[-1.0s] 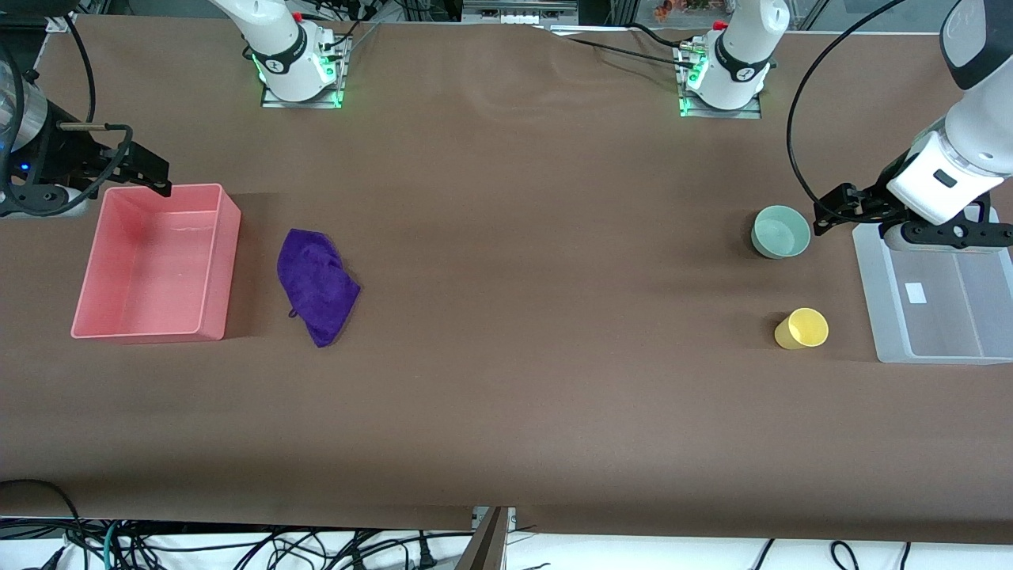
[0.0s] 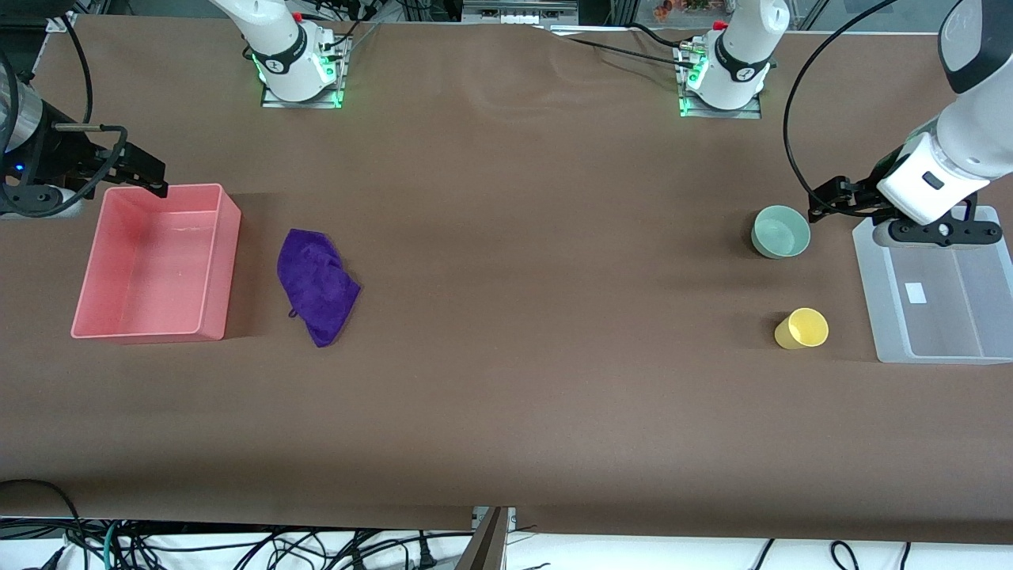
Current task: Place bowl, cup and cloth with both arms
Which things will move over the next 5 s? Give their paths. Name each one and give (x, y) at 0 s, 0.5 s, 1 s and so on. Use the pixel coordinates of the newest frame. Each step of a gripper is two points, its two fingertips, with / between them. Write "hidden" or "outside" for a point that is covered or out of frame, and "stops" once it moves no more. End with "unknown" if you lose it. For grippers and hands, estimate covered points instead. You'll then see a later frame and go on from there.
purple cloth: (318, 285) (318, 285) (318, 285) (318, 285) (318, 285) (320, 288) (304, 292) (227, 277) (139, 257) (162, 264) (176, 272)
green bowl: (780, 233) (780, 233) (780, 233) (780, 233) (780, 233) (783, 236) (833, 232) (872, 243) (909, 256) (901, 267) (901, 269)
robot's left gripper: (813, 216)/(870, 218) (816, 221)/(867, 233) (799, 233)/(839, 254) (792, 242)/(823, 264) (788, 250)/(799, 260) (798, 255)/(799, 255) (851, 252)/(853, 253) (916, 258)/(917, 259) (933, 280)/(934, 282) (924, 282)/(928, 287) (927, 275)/(957, 305)
robot's right gripper: (95, 193)/(162, 191) (94, 194)/(161, 192) (116, 223)/(178, 222) (228, 277)/(276, 274) (280, 284)/(321, 281) (308, 291)/(333, 289) (304, 289)/(310, 289) (215, 251)/(222, 249) (118, 242)/(125, 240) (149, 256)/(157, 253) (126, 259)/(163, 245)

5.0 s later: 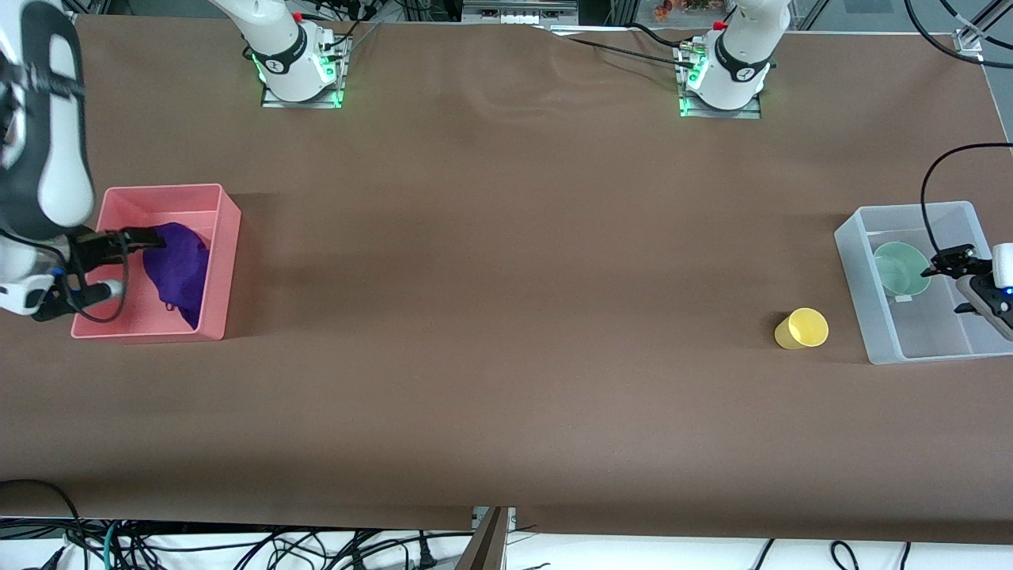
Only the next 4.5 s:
yellow cup: (802, 329) (802, 329) (842, 313) (883, 295) (921, 278) (914, 269) (908, 260) (903, 258) stops
robot's left gripper: (924, 274)/(956, 307) (833, 307)/(873, 331) (805, 335)/(822, 344) (829, 331)/(831, 331) (950, 288)/(952, 289) (954, 279)/(956, 280) (943, 283)/(974, 303) (912, 264)/(965, 292) (870, 254)/(932, 273) (829, 229)/(891, 235)
robot's right gripper: (123, 257)/(162, 243) (144, 215)/(203, 206) (80, 191)/(151, 186) (77, 181)/(148, 173) (86, 183)/(156, 174) stops

